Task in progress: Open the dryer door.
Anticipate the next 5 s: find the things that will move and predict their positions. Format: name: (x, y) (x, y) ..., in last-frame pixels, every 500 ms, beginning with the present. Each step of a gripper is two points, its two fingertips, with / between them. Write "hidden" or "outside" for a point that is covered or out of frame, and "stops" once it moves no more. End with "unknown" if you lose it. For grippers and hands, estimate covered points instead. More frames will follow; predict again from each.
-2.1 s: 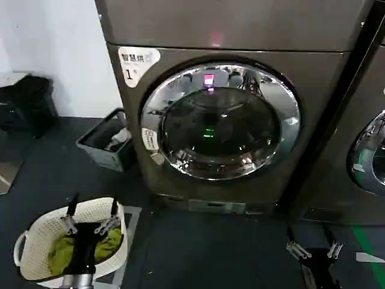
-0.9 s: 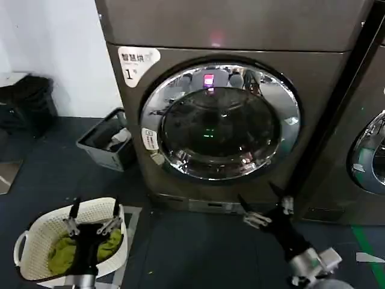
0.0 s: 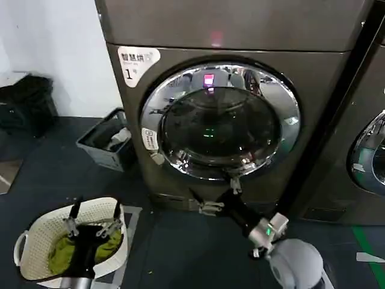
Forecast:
robot's left gripper: (89, 189)/(119, 191) (88, 188)/(118, 190) (87, 187)/(118, 189) (89, 188)/(119, 190) (90, 189)/(120, 191) (91, 189)/(121, 191) (91, 188)/(122, 190) (92, 188)/(122, 190) (92, 188)/(122, 190) (93, 188)/(123, 190) (83, 185)/(111, 187)
robot's right gripper: (184, 178)/(205, 162) (176, 169)/(196, 154) (164, 162)/(185, 147) (154, 162)/(175, 147) (148, 158)/(168, 144) (145, 156)/(165, 143) (140, 156)/(160, 143) (137, 155)/(157, 142) (134, 154)/(154, 141) (129, 159)/(148, 145) (125, 165)/(145, 150)

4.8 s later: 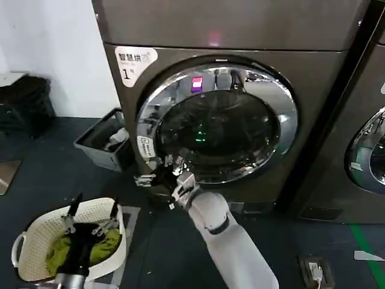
round chrome and glass dryer door: (217, 124) (216, 127) (215, 131) (215, 135) (217, 140) (220, 146) (223, 154) (225, 159) (226, 161) (226, 161) (227, 164)
robot's left gripper: (88, 188)/(117, 190) (75, 180)/(103, 182) (67, 170)/(95, 172) (70, 161)/(97, 165) (81, 153)/(106, 158) (92, 148)/(114, 154) (102, 143)/(123, 150) (122, 139)/(142, 149) (141, 140)/(159, 152) (160, 146)/(176, 159) (174, 152)/(190, 168)
robot's right gripper: (127, 161)/(146, 147) (124, 169)/(143, 152) (122, 177)/(139, 157) (125, 190)/(138, 166) (135, 208)/(144, 180) (146, 222)/(151, 190) (157, 243)/(157, 209) (175, 256)/(170, 220) (186, 255)/(182, 219) (205, 247)/(204, 213) (240, 226)/(245, 199)

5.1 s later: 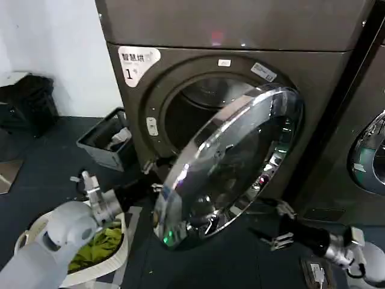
round chrome and glass dryer door: (227, 165) (241, 179) (259, 186) (278, 193) (297, 199) (318, 202) (337, 204) (344, 202) (350, 200) (357, 197) (361, 194)
robot's left gripper: (177, 154)/(192, 170) (191, 163)/(206, 182) (205, 171)/(220, 192) (222, 185)/(236, 208) (242, 201)/(255, 228) (263, 213)/(276, 243) (285, 218)/(297, 249) (299, 216)/(311, 248) (309, 215)/(321, 246) (323, 213)/(335, 244) (340, 206)/(355, 237)
robot's right gripper: (247, 220)/(255, 195) (276, 208)/(290, 185) (354, 181)/(383, 172) outside outside outside outside outside stops

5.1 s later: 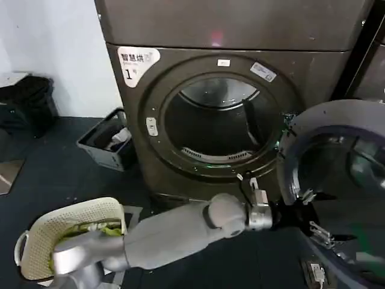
round chrome and glass dryer door: (362, 194) (366, 188) (368, 183) (369, 181) stops
robot's left gripper: (344, 203)/(360, 235) (357, 196)/(374, 228) (362, 192)/(379, 222) (366, 188)/outside (368, 184)/outside (357, 189)/(374, 221) (325, 185)/(339, 217) (273, 183)/(282, 215) (223, 192)/(226, 224) (168, 192)/(169, 220) (125, 186)/(126, 212)

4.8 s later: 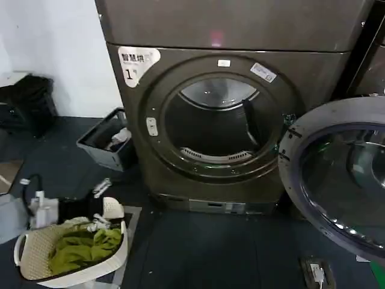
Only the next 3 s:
robot's left gripper: (139, 188)/(140, 215) (110, 194)/(111, 220) (87, 212)/(86, 237) (64, 222)/(61, 248) (53, 225)/(49, 252) (50, 228)/(45, 255) (44, 232)/(39, 259)

